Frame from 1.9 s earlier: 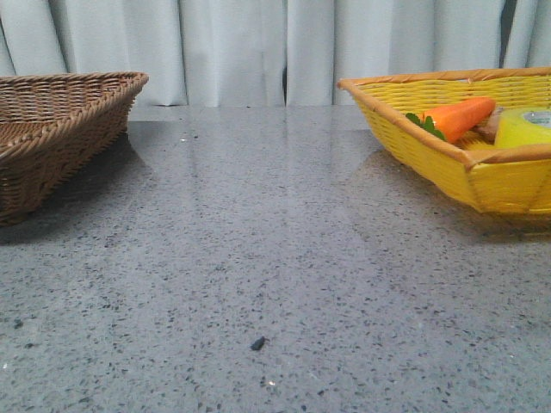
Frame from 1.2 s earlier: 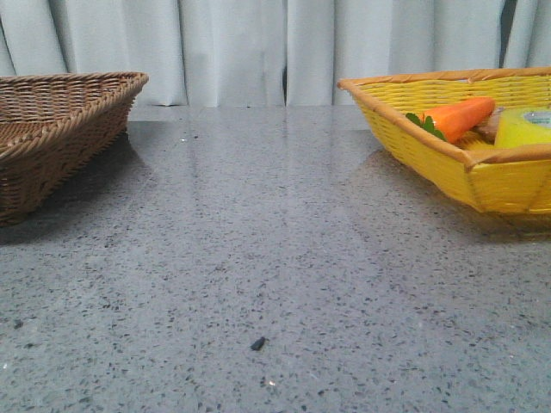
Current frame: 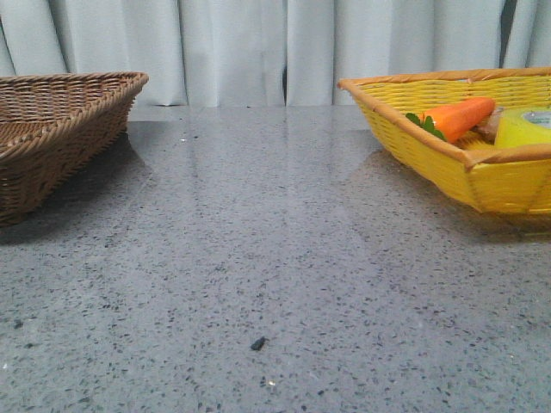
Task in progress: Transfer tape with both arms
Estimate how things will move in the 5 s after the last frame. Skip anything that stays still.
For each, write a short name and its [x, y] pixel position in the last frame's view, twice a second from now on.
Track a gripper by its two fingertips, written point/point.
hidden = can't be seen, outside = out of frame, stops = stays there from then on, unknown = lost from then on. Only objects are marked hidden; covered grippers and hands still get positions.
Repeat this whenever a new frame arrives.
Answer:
yellow tape roll: [542, 136] [542, 136] [542, 136] [542, 136] [542, 136] [542, 136] [543, 132] [544, 118] hidden [242, 121] [221, 155]
right gripper: outside outside outside outside outside outside [506, 71]/[549, 73] [509, 102]/[545, 97] outside [180, 122]/[208, 108] outside

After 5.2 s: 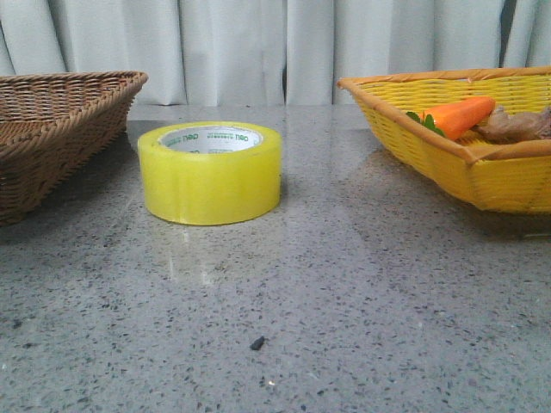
yellow tape roll: [210, 174] [210, 176] [210, 176] [210, 176] [212, 176] [214, 176] [212, 175] [219, 172] [159, 157] [82, 140] [5, 123]
left gripper: outside outside [220, 110]/[186, 104] [222, 131]/[191, 123] [224, 138]/[194, 130] [226, 138]/[182, 122] [222, 162]/[180, 139] [216, 157]/[193, 142] outside outside outside

